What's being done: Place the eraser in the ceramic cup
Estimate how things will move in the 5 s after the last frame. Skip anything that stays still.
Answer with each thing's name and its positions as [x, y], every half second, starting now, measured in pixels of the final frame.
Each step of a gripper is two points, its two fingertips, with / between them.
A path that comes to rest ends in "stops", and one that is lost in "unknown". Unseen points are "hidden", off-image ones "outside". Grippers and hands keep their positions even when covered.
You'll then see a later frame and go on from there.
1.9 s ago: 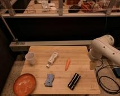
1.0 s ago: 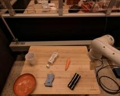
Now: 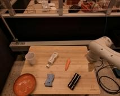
robot's right gripper: [91, 71]/[86, 57] [90, 73]/[84, 59] [89, 74]/[82, 61] [88, 76]/[81, 62] [87, 77]/[80, 64] [87, 79]/[79, 65] [86, 80]/[77, 67] [85, 81]/[76, 68] [83, 82]/[75, 69] [82, 83]/[74, 70] [81, 84]/[72, 71]

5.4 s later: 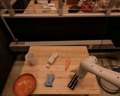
black eraser with white stripes: [74, 81] [74, 81] [74, 81] [74, 81] [74, 81] [74, 81] [72, 80] [70, 78] [67, 76] [62, 73] [58, 69]
robot's right gripper: [80, 84]/[72, 72] [79, 85]/[71, 73] [78, 87]/[70, 74] [77, 87]/[71, 76] [75, 85]/[72, 80] [74, 83]/[73, 82] [72, 82]/[72, 81] [71, 80]/[70, 79] [67, 77]/[66, 76] [61, 74]/[61, 73] [57, 70]/[56, 69]

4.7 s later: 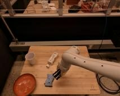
black eraser with white stripes: [60, 71] [57, 67] [53, 64] [50, 62] [47, 59] [44, 57] [41, 54] [39, 53] [37, 53] [36, 54] [35, 54]
robot's right gripper: [60, 73]/[59, 72] [56, 68]/[55, 68] [52, 66]/[52, 65] [50, 63]/[50, 62] [47, 60]/[47, 60] [44, 58]/[44, 57] [41, 56]/[41, 55] [38, 55]/[38, 54] [37, 54]/[36, 54] [35, 55]/[35, 54] [35, 55]/[34, 54]

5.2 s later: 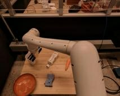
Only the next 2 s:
black eraser with white stripes: [35, 54] [34, 54] [34, 55] [33, 55] [33, 55]
robot's right gripper: [34, 55]/[34, 55] [34, 55]/[33, 55] [33, 56]/[33, 55] [33, 56]/[32, 55] [32, 56]/[32, 56]

